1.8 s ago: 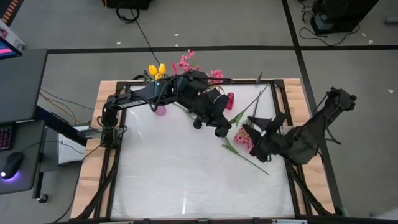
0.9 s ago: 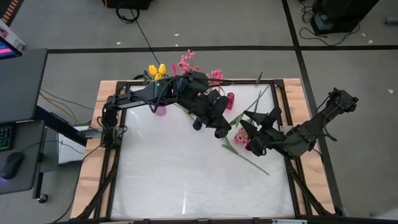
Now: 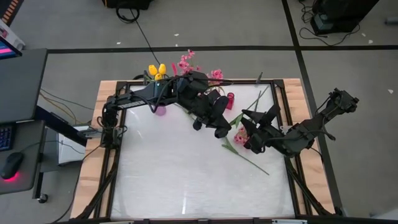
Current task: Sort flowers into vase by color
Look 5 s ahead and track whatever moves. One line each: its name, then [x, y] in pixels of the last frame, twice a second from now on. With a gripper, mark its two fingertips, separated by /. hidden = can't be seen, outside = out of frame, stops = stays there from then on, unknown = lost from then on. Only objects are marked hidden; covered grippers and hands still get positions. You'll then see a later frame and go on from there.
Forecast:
black tulip: [241, 114] [241, 114] [241, 115] [242, 115] [244, 113] [248, 108] [254, 101] [259, 93] [266, 68] [263, 63] [257, 67]
robot's left gripper: [230, 129]/[231, 128] [230, 129]/[231, 128] [232, 128]/[232, 127] [230, 127]/[234, 124] [230, 115]/[236, 111] [239, 91]/[242, 89] [236, 81]/[236, 88] [212, 92]/[213, 103] [204, 120]/[204, 132] stops
robot's right gripper: [239, 116]/[243, 110] [239, 114]/[242, 108] [240, 112]/[241, 110] [240, 112]/[241, 110] [241, 111]/[242, 109] [246, 106]/[247, 104] [252, 100]/[254, 99] [253, 93]/[255, 92] [257, 70]/[259, 69] [255, 64]/[257, 64] [248, 69]/[249, 69]

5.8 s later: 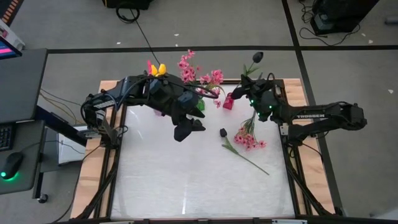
black tulip: [247, 73] [242, 74] [238, 77] [236, 80] [230, 79] [225, 76] stops
robot's right gripper: [241, 75]/[242, 75] [239, 76]/[240, 75] [233, 79]/[235, 79] [233, 79]/[237, 77] [233, 79]/[237, 77] [238, 77]/[242, 76] [234, 90]/[238, 88] [231, 115]/[234, 111] [226, 133]/[227, 128] [229, 145]/[231, 142] [231, 152]/[233, 149]

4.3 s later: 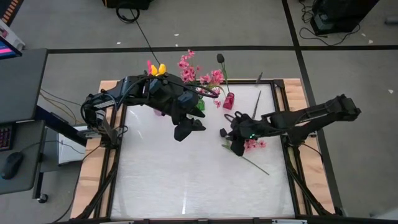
robot's right gripper: [227, 140]/[228, 136] [231, 151]/[233, 148] [232, 154]/[233, 150] [232, 156]/[233, 153] [232, 154]/[233, 153] [233, 155]/[233, 155] [230, 154]/[230, 154] [231, 149]/[231, 149] [233, 147]/[235, 143] [233, 150]/[236, 146] [234, 151]/[236, 146]

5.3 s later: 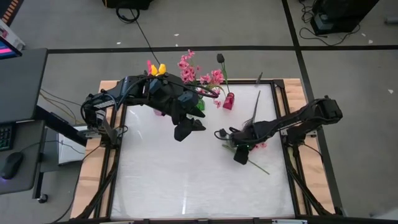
black tulip: [240, 154] [239, 156] [239, 156] [239, 156] [239, 156] [238, 154] [235, 150] [234, 142] [245, 122] [248, 100] [244, 85]
robot's right gripper: [240, 154]/[242, 149] [239, 158]/[240, 153] [236, 158]/[237, 153] [234, 156]/[236, 152] [234, 156]/[235, 151] [235, 154]/[235, 153] [229, 154]/[229, 154] [230, 144]/[230, 144] [243, 124]/[243, 124] [244, 103]/[244, 103] [241, 80]/[241, 80]

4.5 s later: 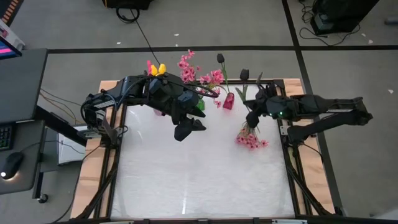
black tulip: [248, 100] [244, 85] [240, 69] [239, 63] [238, 62] [235, 64] [233, 66] [232, 70] [234, 76] [235, 79] [235, 80]
robot's right gripper: [244, 103]/[244, 103] [241, 80]/[241, 80] [235, 70]/[235, 70] [235, 68]/[235, 67] [235, 67]/[235, 67] [230, 68]/[230, 68] [229, 71]/[229, 71] [229, 73]/[229, 73] [231, 81]/[231, 81] [232, 84]/[232, 84] [232, 85]/[232, 85]

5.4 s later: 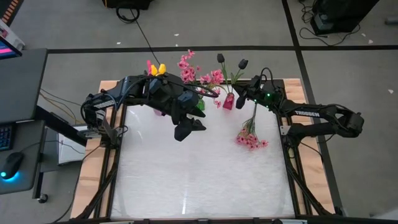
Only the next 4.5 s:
black tulip: [235, 80] [231, 78] [229, 76] stops
robot's left gripper: [205, 116]/[206, 128] [205, 116]/[206, 128] [205, 116]/[206, 128] [205, 116]/[206, 128] [205, 116]/[206, 128] [205, 116]/[206, 128] [205, 116]/[206, 128] [208, 115]/[209, 127] [217, 108]/[217, 120] [219, 108]/[219, 119]
robot's right gripper: [231, 85]/[232, 84] [231, 86]/[233, 83] [230, 88]/[233, 84] [229, 89]/[233, 84] [227, 93]/[230, 88] [221, 107]/[223, 102] [219, 135]/[219, 129] [224, 153]/[222, 149] [226, 152]/[225, 149] [226, 152]/[226, 148]

